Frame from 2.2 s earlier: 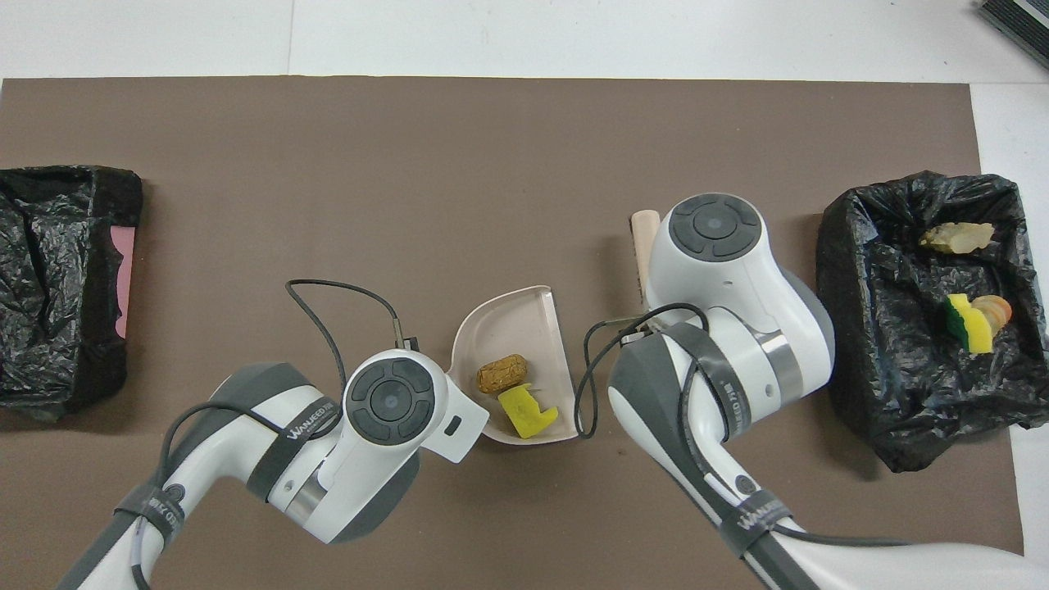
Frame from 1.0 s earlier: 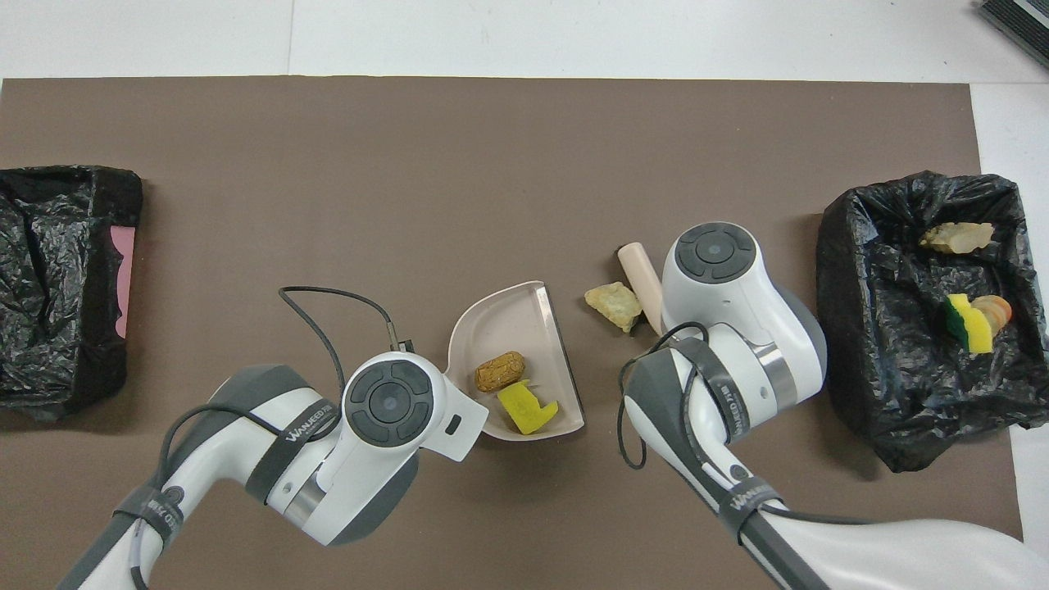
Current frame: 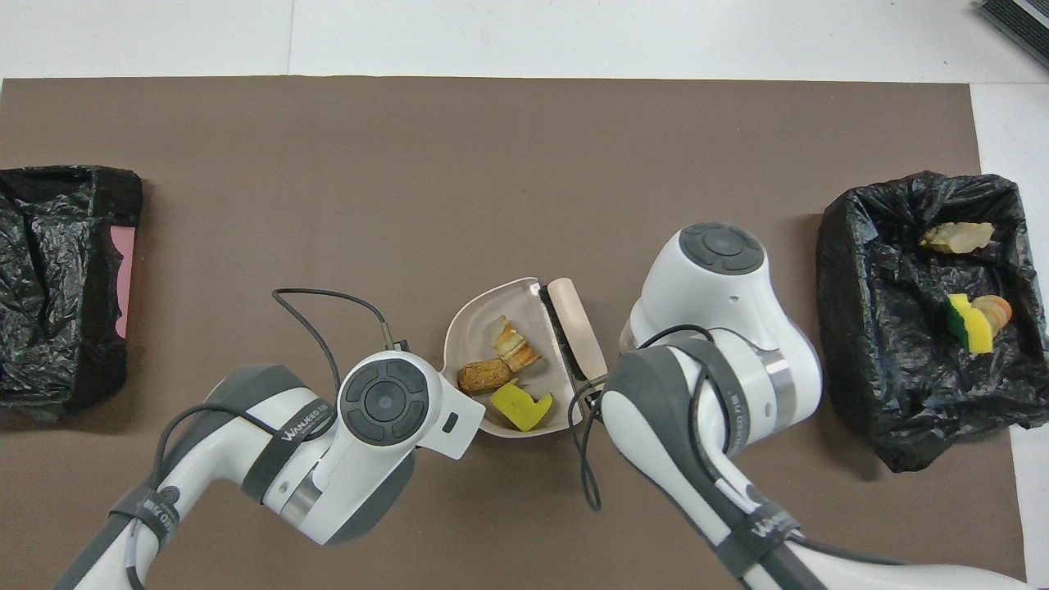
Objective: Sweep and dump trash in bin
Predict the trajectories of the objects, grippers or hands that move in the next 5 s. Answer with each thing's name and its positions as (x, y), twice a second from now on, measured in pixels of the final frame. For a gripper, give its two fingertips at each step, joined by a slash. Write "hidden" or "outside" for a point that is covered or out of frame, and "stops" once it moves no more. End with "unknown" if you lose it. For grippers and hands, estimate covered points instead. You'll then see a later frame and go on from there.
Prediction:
beige dustpan: (495, 364) (504, 374) (509, 391) (502, 386) (495, 381) (489, 375) (465, 353) (320, 291) (100, 256) (14, 267) hidden
beige hand brush: (597, 379) (693, 407) (699, 427) (666, 420) (633, 413) (611, 407) (612, 408) (541, 433) (476, 458) (468, 461) (467, 461)
brown nugget: (483, 375) (489, 384) (496, 399) (487, 391) (477, 383) (469, 375) (445, 355) (295, 295) (65, 271) hidden hidden
yellow sponge piece: (521, 405) (527, 415) (532, 431) (521, 425) (511, 419) (502, 413) (477, 394) (329, 338) (108, 308) hidden (0, 325)
bread piece: (516, 346) (522, 354) (525, 370) (514, 359) (503, 349) (494, 339) (471, 319) (328, 256) (92, 222) hidden hidden
green and yellow sponge wedge: hidden (643, 390) (640, 390) (599, 383) (558, 376) (527, 368) (504, 350) (366, 293) (142, 256) hidden hidden
robot's left gripper: (418, 400)/(412, 381) (427, 415)/(421, 395) (430, 431)/(424, 411) (429, 432)/(423, 412) (425, 429)/(419, 409) (406, 405)/(400, 384) (354, 361)/(350, 340) (170, 309)/(167, 286) outside outside outside
robot's right gripper: (651, 412)/(636, 418) (717, 455)/(700, 459) (710, 467)/(693, 469) (620, 480)/(604, 483) (580, 473)/(564, 476) (637, 444)/(621, 447) (625, 447)/(608, 450) (536, 492)/(518, 494) (487, 506)/(469, 507) (484, 490)/(436, 492) (543, 414)/(473, 419)

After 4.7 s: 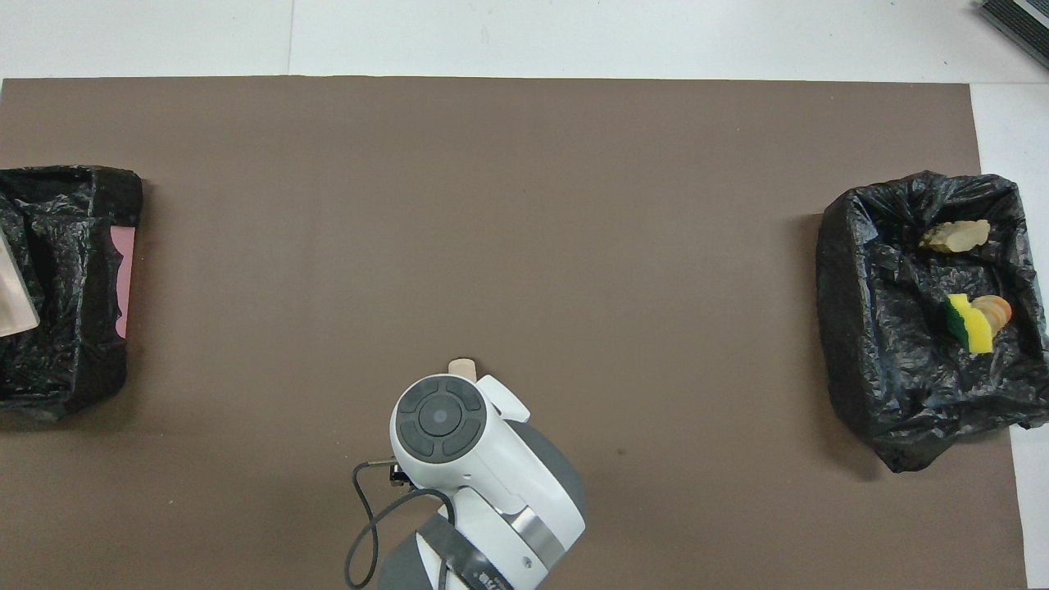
beige dustpan: (0, 275) hidden hidden hidden (208, 177) (248, 174) (366, 165) (418, 164) (441, 181) (466, 217) (462, 220)
robot's left gripper: outside outside outside outside (63, 263)/(45, 243) (222, 262)/(199, 250) (373, 247)/(350, 243) (430, 243)/(408, 242) (462, 270)/(441, 269) (467, 284)/(444, 284) (441, 246)/(375, 247)
robot's right gripper: (490, 474)/(425, 475) (582, 382)/(512, 392) (720, 283)/(648, 298) (846, 234)/(768, 237) (943, 243)/(856, 243) (984, 270)/(896, 263) (970, 301)/(883, 294) stops

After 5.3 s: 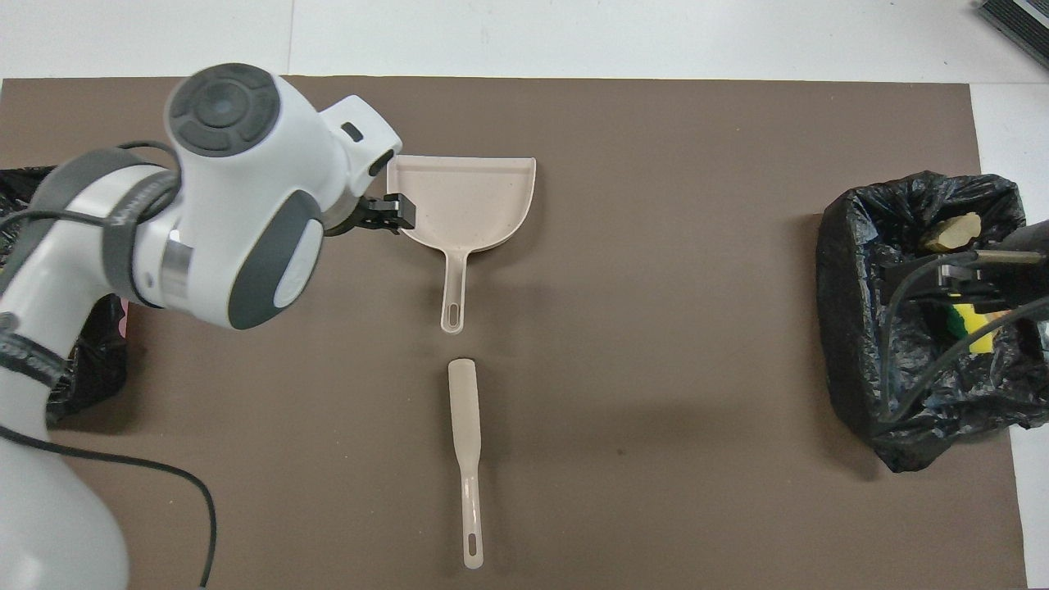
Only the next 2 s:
robot's left gripper: (375, 218)/(304, 217) (181, 205)/(93, 200) (52, 249)/outside (36, 276)/outside (33, 280)/outside

